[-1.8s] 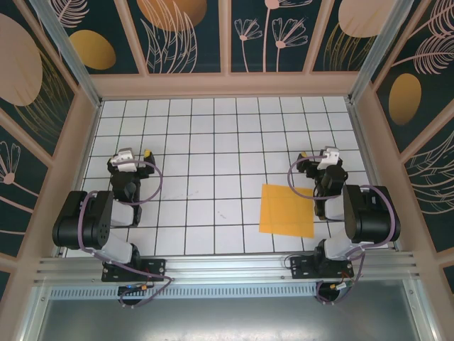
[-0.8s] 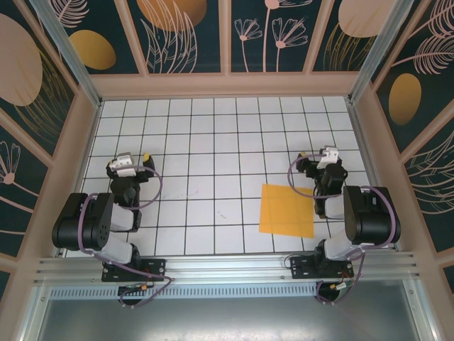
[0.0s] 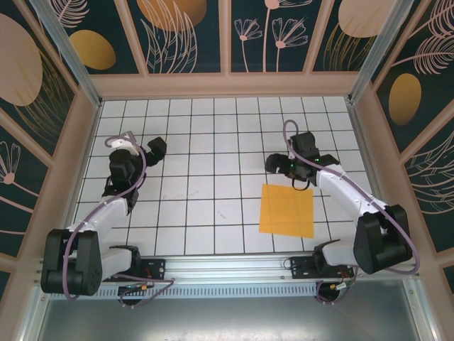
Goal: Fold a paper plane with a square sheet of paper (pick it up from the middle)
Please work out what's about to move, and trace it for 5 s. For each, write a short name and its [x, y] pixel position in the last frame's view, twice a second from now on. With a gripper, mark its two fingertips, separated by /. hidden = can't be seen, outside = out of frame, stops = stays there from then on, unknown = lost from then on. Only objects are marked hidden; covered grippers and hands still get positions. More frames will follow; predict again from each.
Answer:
orange square paper sheet: [287, 210] [287, 210] [277, 207] [264, 203] [264, 203] [261, 200] [250, 190] [245, 179] [259, 184] [265, 185] [269, 186]
robot's left gripper: [142, 147]/[160, 139] [162, 157]/[180, 151] [158, 157]/[179, 152] [159, 159]/[179, 154] [160, 160]/[180, 155] [162, 161]/[182, 156] [165, 161]/[184, 157] [180, 158]/[196, 154] [203, 159]/[219, 158] [219, 160]/[235, 161] [233, 163]/[245, 163]
robot's right gripper: [271, 165]/[292, 170] [277, 193]/[298, 200] [266, 198]/[287, 202] [249, 194]/[273, 195] [252, 199]/[275, 200] [257, 198]/[270, 198] [241, 184]/[250, 185] [246, 174]/[253, 177] [260, 178]/[271, 183] [270, 177]/[283, 185] [275, 180]/[289, 188]

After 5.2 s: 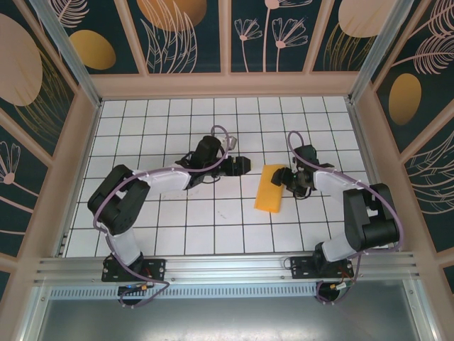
robot's left gripper: [240, 166]/[251, 165] [244, 167]/[254, 165] [245, 166]/[255, 164] [247, 167]/[255, 166] [252, 169]/[259, 168] [254, 172]/[259, 171] [261, 175]/[264, 174] [263, 179]/[265, 178] [262, 182]/[264, 181] stops
robot's right gripper: [275, 182]/[289, 189] [275, 182]/[289, 189] [274, 181]/[289, 189] [274, 181]/[289, 189] [274, 181]/[289, 189] [273, 181]/[288, 188] [273, 182]/[288, 189] [273, 182]/[288, 189] [273, 182]/[288, 189] [274, 170]/[285, 176] [273, 183]/[276, 185]

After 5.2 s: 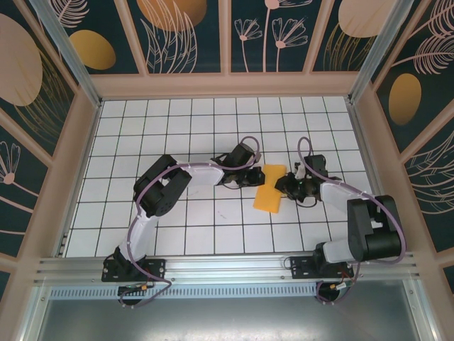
robot's right gripper: [275, 187]/[279, 190] [277, 191]/[281, 194] [274, 195]/[278, 198] [276, 197]/[279, 200] [273, 206]/[277, 209] [273, 204]/[277, 208] [275, 195]/[280, 199] [275, 192]/[279, 196] [275, 195]/[279, 199] [274, 201]/[278, 205] [275, 201]/[279, 205]

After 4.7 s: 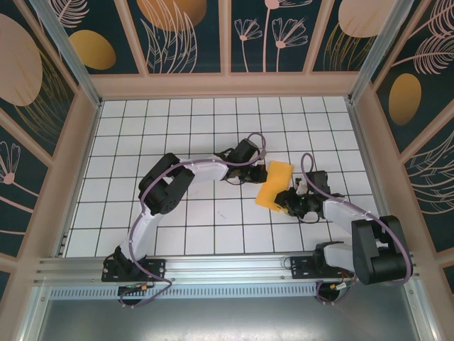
robot's right gripper: [274, 202]/[278, 206] [275, 192]/[280, 195] [272, 206]/[275, 209] [275, 192]/[279, 195] [283, 179]/[286, 182] [284, 181]/[287, 184] [286, 168]/[289, 172] [287, 171]/[290, 175] [289, 166]/[292, 170] [289, 162]/[293, 166] [291, 166]/[294, 170]

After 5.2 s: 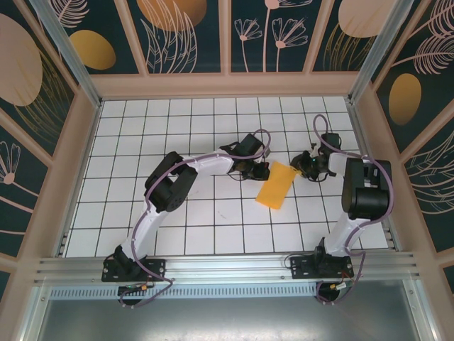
robot's right gripper: [291, 165]/[295, 169] [288, 173]/[292, 177] [284, 172]/[288, 176] [282, 186]/[286, 190] [275, 192]/[279, 196] [276, 195]/[280, 199] [273, 203]/[277, 207] [271, 200]/[275, 204] [272, 203]/[276, 208] [284, 180]/[288, 184] [284, 182]/[288, 186]

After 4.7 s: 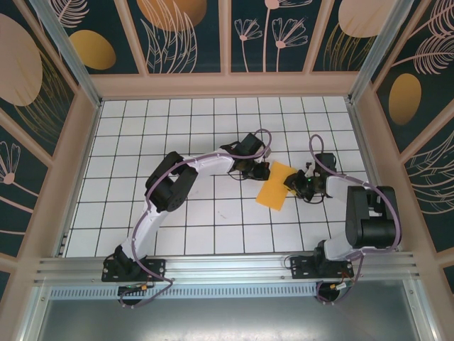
orange square paper sheet: [277, 185] [277, 185] [277, 185] [277, 185] [277, 185] [275, 186] [271, 187] [267, 189] [257, 181] [252, 177] [251, 178]
robot's left gripper: [266, 178]/[267, 178] [266, 178]/[267, 178] [266, 178]/[267, 178] [266, 178]/[267, 178] [266, 178]/[267, 178] [266, 178]/[267, 178] [267, 178]/[267, 178] [256, 183]/[257, 182] [247, 174]/[248, 173] [245, 170]/[245, 170] [245, 171]/[245, 170]
robot's right gripper: [285, 184]/[289, 189] [280, 182]/[284, 186] [280, 186]/[284, 190] [283, 178]/[286, 182] [292, 161]/[295, 165] [291, 166]/[294, 170] [291, 163]/[295, 168] [294, 145]/[302, 150] [264, 180]/[275, 179] [243, 201]/[255, 190] [248, 197]/[258, 188]

